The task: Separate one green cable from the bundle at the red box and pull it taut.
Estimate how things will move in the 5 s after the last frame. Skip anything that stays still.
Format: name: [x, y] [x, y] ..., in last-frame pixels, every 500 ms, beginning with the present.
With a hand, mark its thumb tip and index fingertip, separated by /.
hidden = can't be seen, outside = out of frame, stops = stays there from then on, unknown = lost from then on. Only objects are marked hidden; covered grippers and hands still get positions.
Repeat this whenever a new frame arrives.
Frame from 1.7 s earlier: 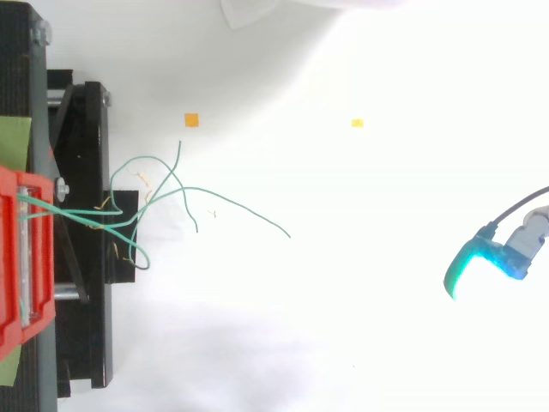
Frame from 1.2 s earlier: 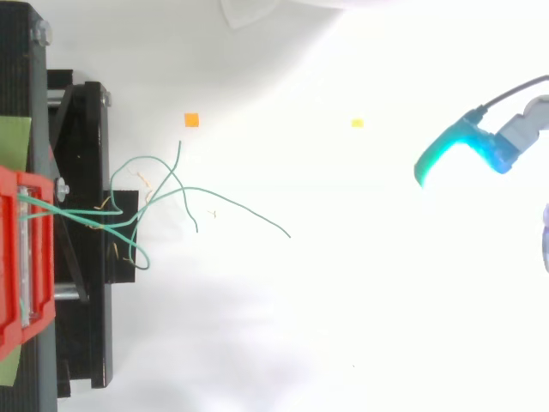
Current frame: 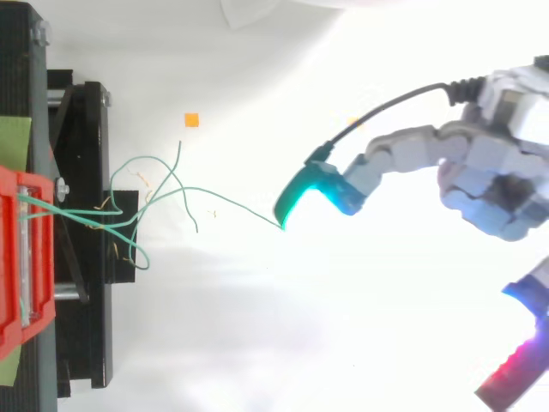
robot hand: [477, 394]/[288, 226] [377, 336]/[202, 206] [278, 277]/[115, 187] [292, 227]/[142, 148] [250, 230]/[120, 155] [231, 253]/[107, 174] [212, 276]/[94, 193] [193, 299]/[81, 212] [189, 335]/[80, 251] [189, 328]/[91, 251] [190, 322]/[98, 250]

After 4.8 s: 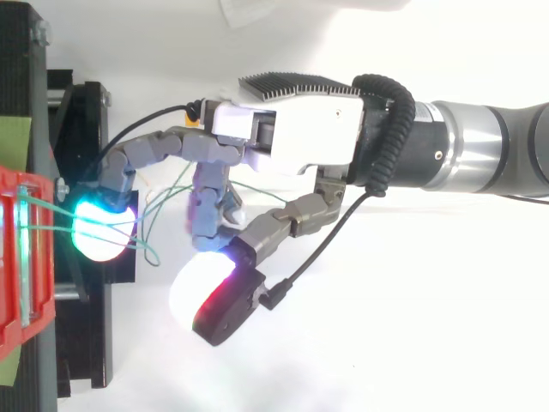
long green cable: [155, 205] [151, 203] [142, 191] [139, 184] [142, 188] [148, 197] [154, 206] [158, 192] [161, 178] [179, 186] [197, 194]
robot hand: [190, 324]/[97, 251] [190, 319]/[99, 247] [190, 318]/[98, 249] [191, 314]/[97, 245] [197, 317]/[108, 247] [207, 327]/[127, 252] [217, 336]/[146, 257] [226, 304]/[149, 214] [235, 271]/[153, 172] [258, 264]/[169, 171] [281, 258]/[185, 170]

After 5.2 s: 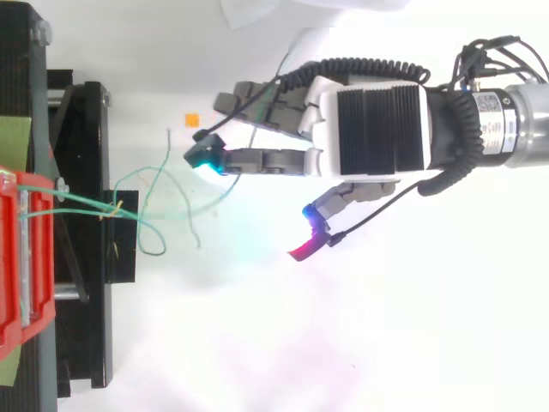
long green cable: [204, 197] [208, 213] [211, 220] [204, 215] [193, 205] [181, 196] [145, 206] [148, 202] [156, 199] [143, 205] [148, 199]
robot hand: [290, 255]/[191, 169] [319, 271]/[223, 198] [335, 281]/[241, 216] [376, 269]/[281, 203] [440, 244]/[340, 174] [504, 220]/[399, 145] [522, 183]/[382, 105] [502, 182]/[351, 100] [482, 242]/[342, 159] [477, 242]/[340, 201] [477, 222]/[343, 206]

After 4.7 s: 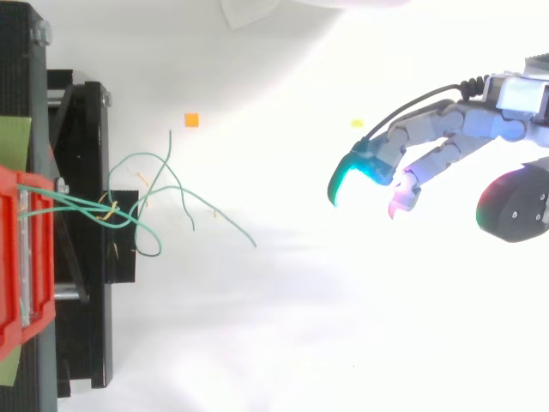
long green cable: [137, 205] [154, 196] [150, 199] [148, 202] stops
robot hand: [479, 221]/[341, 206] [476, 222]/[344, 206] [476, 224]/[343, 205] [475, 225]/[341, 203] [475, 226]/[342, 202] [474, 226]/[343, 200] [471, 241]/[343, 200] [464, 269]/[344, 200] [456, 279]/[345, 201] [456, 280]/[345, 201] [456, 279]/[335, 197]

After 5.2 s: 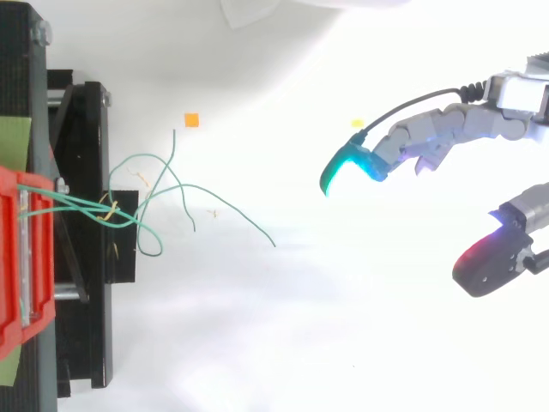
robot hand: [456, 278]/[331, 195] [457, 286]/[334, 201] [457, 285]/[341, 206] [456, 277]/[342, 215] [456, 271]/[341, 221] [451, 280]/[344, 207] [445, 279]/[347, 199] [443, 274]/[347, 197] [443, 273]/[347, 197] [443, 268]/[346, 197] [443, 256]/[344, 195]

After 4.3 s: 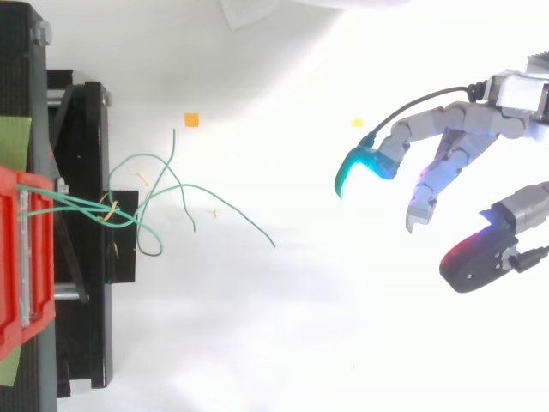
robot hand: [443, 273]/[347, 197] [443, 261]/[345, 196] [444, 248]/[343, 194] [444, 236]/[341, 192] [444, 236]/[341, 192] [444, 236]/[341, 192] [444, 233]/[341, 193] [444, 231]/[341, 193] [444, 239]/[340, 192] [444, 249]/[340, 191] [444, 252]/[340, 191]

